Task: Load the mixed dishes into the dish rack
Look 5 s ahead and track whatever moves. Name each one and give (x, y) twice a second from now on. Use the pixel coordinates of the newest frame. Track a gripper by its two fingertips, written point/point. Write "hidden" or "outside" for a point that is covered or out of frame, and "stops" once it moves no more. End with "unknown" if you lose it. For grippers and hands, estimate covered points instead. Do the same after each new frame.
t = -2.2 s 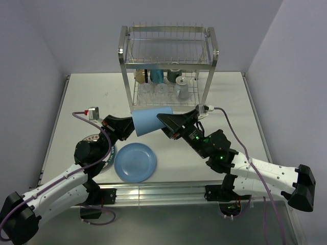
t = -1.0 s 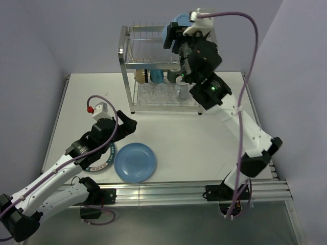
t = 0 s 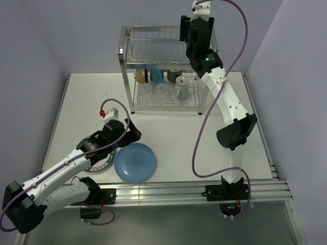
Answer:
light blue plate: (135, 162) (135, 162) (135, 162) (135, 162) (135, 163) (138, 166) (140, 169) (143, 171) (144, 171) (142, 171) (142, 164)
robot's left gripper: (125, 139)/(140, 133) (126, 142)/(141, 137) (125, 138)/(142, 134) (118, 133)/(133, 130) (126, 145)/(139, 142) (135, 150)/(145, 147) (128, 150)/(139, 146) (147, 166)/(147, 166) (164, 162)/(164, 162) (142, 153)/(155, 149) (124, 154)/(137, 150)
robot's right gripper: (187, 28)/(203, 29) (185, 31)/(204, 32) (183, 39)/(204, 39) (193, 99)/(211, 97) (197, 123)/(212, 118) (203, 129)/(217, 124) (203, 133)/(217, 128) (201, 134)/(214, 129) (175, 159)/(190, 159) (160, 165)/(174, 165) (162, 164)/(162, 164)

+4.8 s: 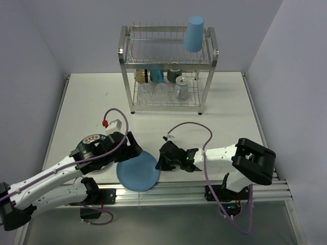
light blue plate: (138, 171) (148, 153) (146, 149) (138, 92) (129, 20) (126, 22) (130, 30) (131, 33) stops
robot's left gripper: (128, 154)/(141, 149) (123, 151)/(137, 150) (134, 147)/(136, 147) (115, 74)/(118, 74) (112, 20)/(116, 20) (115, 15)/(118, 14) (121, 27)/(124, 27) (122, 31)/(126, 31) (116, 37)/(137, 35) (60, 49)/(86, 38) (71, 97)/(90, 91)
robot's right gripper: (157, 167)/(157, 167) (169, 149)/(169, 149) (169, 150)/(177, 148) (190, 137)/(204, 137) (187, 148)/(202, 147) (184, 150)/(200, 149) (183, 149)/(198, 148) (183, 151)/(199, 150) (180, 150)/(195, 149) (139, 150)/(152, 147) (114, 152)/(121, 154)

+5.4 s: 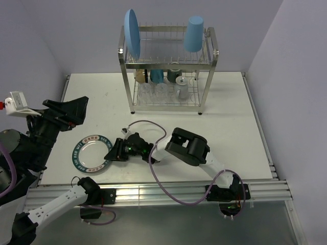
white plate with green lettered rim: (93, 154) (111, 149) (138, 148) (151, 152) (154, 147) (152, 92) (142, 26) (154, 28) (148, 26) (149, 29) (151, 32)
robot's left gripper: (70, 102)/(87, 96) (88, 114)/(106, 108) (115, 121)/(133, 121) (136, 132)/(147, 142) (149, 147)/(150, 148) (139, 81)/(140, 82) (136, 24)/(137, 24) (148, 29)/(149, 30) (144, 28)/(145, 28) (144, 32)/(146, 32) (138, 37)/(155, 36)
robot's right gripper: (105, 158)/(108, 159) (128, 154)/(128, 154) (160, 147)/(160, 147) (173, 154)/(173, 154) (176, 153)/(176, 153) (188, 133)/(202, 131) (193, 141)/(208, 141) (191, 145)/(205, 145) stops

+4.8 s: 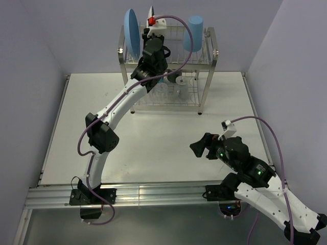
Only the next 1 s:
robot's left gripper: (145, 34)/(149, 34) (136, 37)/(156, 35) (125, 47)/(153, 48)

